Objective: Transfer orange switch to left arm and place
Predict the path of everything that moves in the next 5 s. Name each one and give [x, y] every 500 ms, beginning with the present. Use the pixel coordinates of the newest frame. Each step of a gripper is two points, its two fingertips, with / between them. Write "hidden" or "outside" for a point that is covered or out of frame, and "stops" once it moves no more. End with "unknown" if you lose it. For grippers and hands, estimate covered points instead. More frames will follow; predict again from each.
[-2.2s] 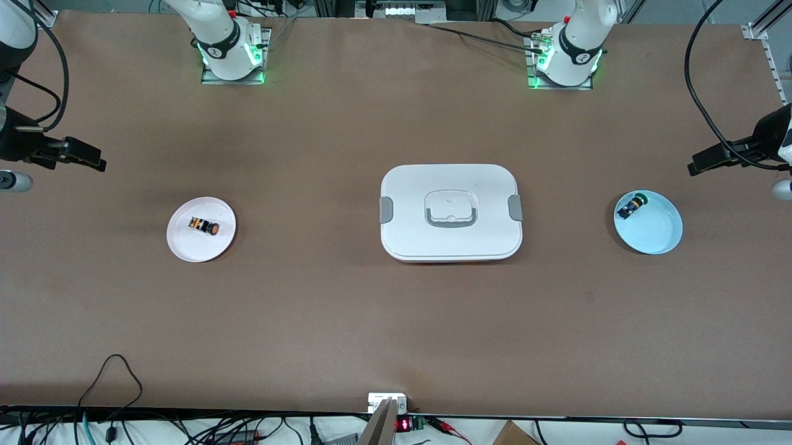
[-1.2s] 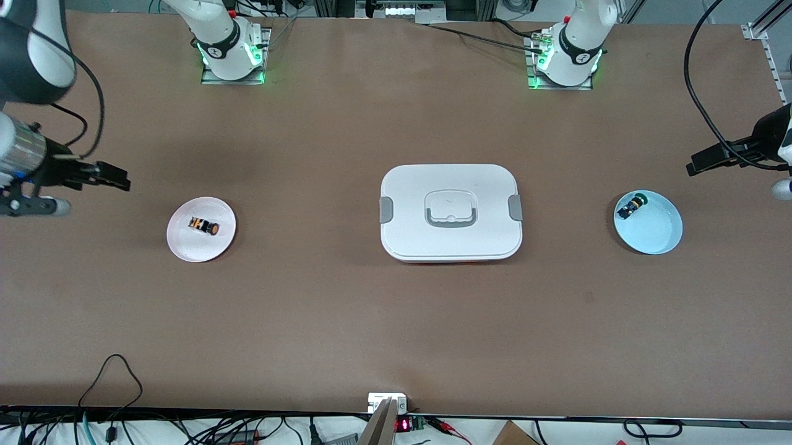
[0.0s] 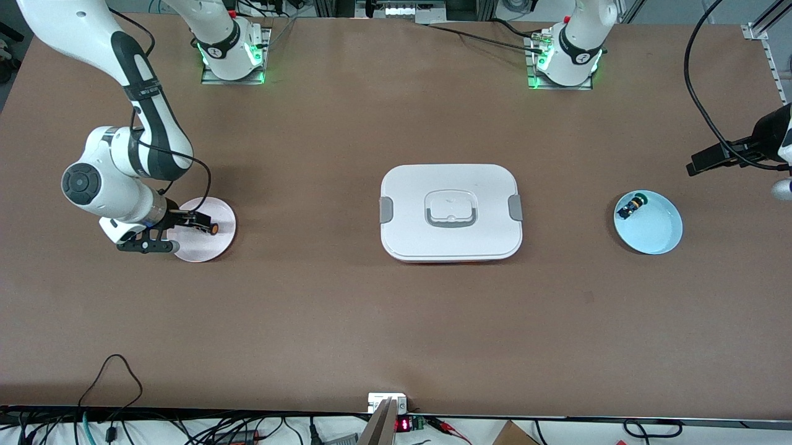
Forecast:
orange and black switch: [204, 226] [204, 226] [204, 226] [205, 226] [206, 225] [207, 225] [223, 214] [240, 204] [256, 194] [313, 179] [355, 177]
robot's left gripper: [690, 171]/[737, 163] [690, 171]/[737, 163] [690, 171]/[737, 163] [690, 171]/[737, 163] [690, 171]/[737, 163] [690, 171]/[737, 164] [690, 171]/[737, 164] [676, 166]/[716, 161] [666, 157]/[681, 156] [618, 167]/[607, 163] [546, 193]/[531, 185]
robot's right gripper: [173, 225]/[205, 226] [181, 222]/[211, 226] [182, 220]/[212, 225] [185, 222]/[214, 226] [186, 223]/[215, 227] [194, 224]/[217, 227] [199, 223]/[224, 222] [192, 227]/[220, 214] [246, 210]/[270, 182] [313, 197]/[319, 160] [387, 188]/[385, 149]

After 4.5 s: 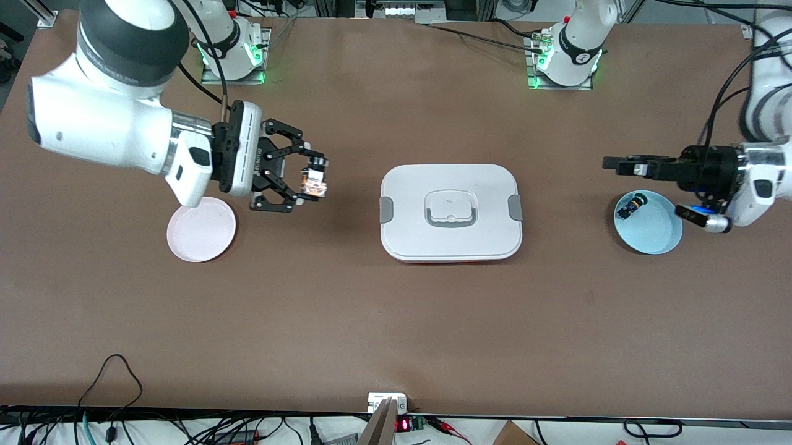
orange and black switch: [316, 178] [357, 177] [398, 176] [416, 175] [420, 174] [422, 174] [427, 178] [490, 194] [574, 213] [650, 217] [659, 221]
robot's left gripper: [616, 167]/[604, 163] [542, 194]/[527, 186] [473, 191]/[461, 182] [423, 172]/[420, 169] [419, 171]/[417, 173] [412, 174]/[412, 176] [414, 176]/[414, 178] [458, 198]/[459, 199] [563, 214]/[571, 214] [642, 216]/[654, 217] [665, 225]/[678, 226]
robot's right gripper: [316, 198]/[322, 160] [390, 188]/[388, 150] [417, 194]/[417, 154] [424, 195]/[424, 155] [428, 195]/[428, 155] [428, 194]/[429, 155] [428, 197]/[428, 151] [421, 204]/[422, 151] [344, 235]/[350, 185] [295, 235]/[306, 196] [267, 219]/[289, 200]

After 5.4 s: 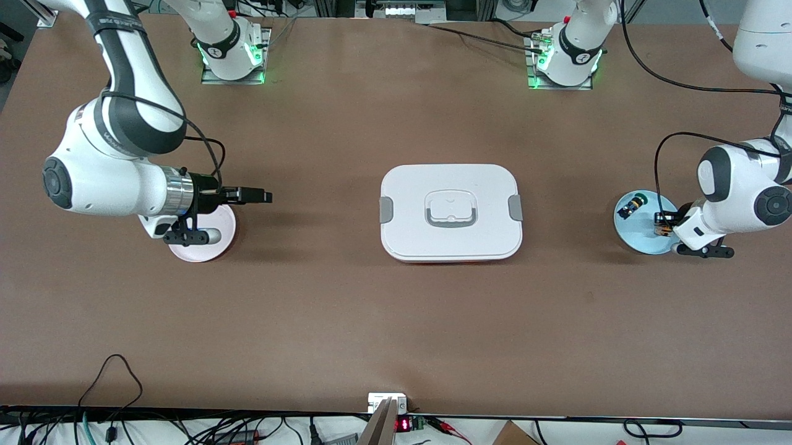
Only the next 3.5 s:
robot's left gripper: [657, 223]/[670, 224] [651, 224]/[670, 225] [672, 234]/[711, 236] [695, 209]/[745, 213] [685, 165]/[736, 165] stops
robot's right gripper: [238, 199]/[267, 198] [144, 199]/[188, 198] [74, 199]/[121, 205] [58, 187]/[107, 192] [54, 182]/[101, 187] [62, 169]/[108, 174] stops

